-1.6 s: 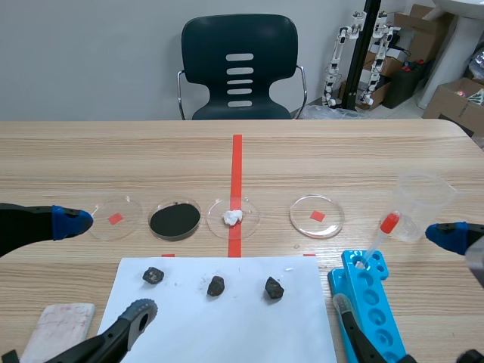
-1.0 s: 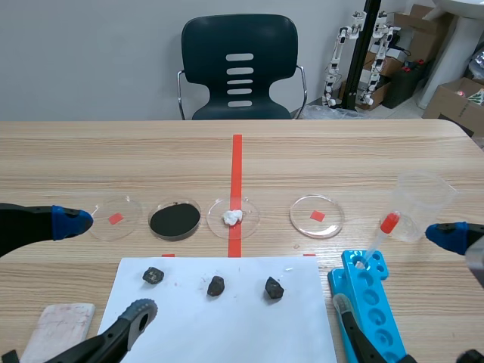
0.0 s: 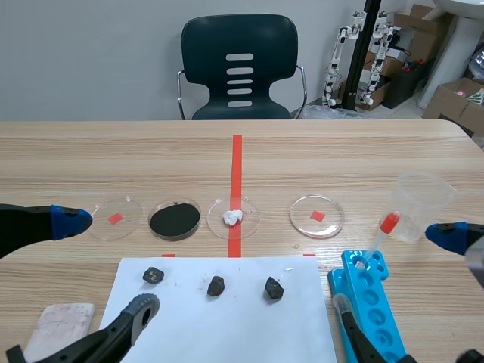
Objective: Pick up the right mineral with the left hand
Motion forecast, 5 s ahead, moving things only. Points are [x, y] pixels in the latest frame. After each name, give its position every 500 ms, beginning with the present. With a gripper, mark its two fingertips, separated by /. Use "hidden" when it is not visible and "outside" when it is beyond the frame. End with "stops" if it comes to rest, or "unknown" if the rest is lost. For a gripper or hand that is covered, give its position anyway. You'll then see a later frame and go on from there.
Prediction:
robot's left gripper: [95, 224]/[153, 295] [130, 231]/[191, 283] [165, 245]/[230, 265] [198, 239]/[268, 254] [237, 248]/[305, 266] [244, 254]/[307, 274] [237, 271]/[298, 293] [255, 276]/[292, 291] [266, 279]/[282, 286] [271, 280]/[281, 284] [274, 272]/[282, 275]

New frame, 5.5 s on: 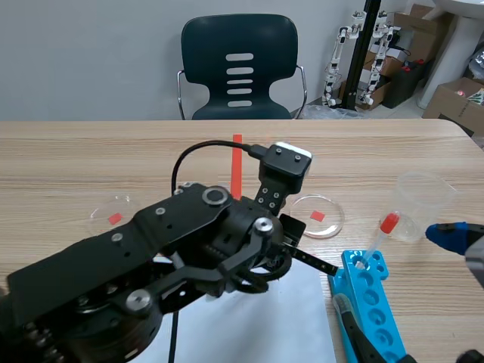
dark angular mineral: hidden hidden [200, 201] [161, 194] [135, 209] stops
robot's left gripper: [277, 231]/[281, 232] [236, 170]/[241, 172] [192, 196]/[197, 199] [152, 191]/[157, 195] [122, 210]/[127, 213] stops

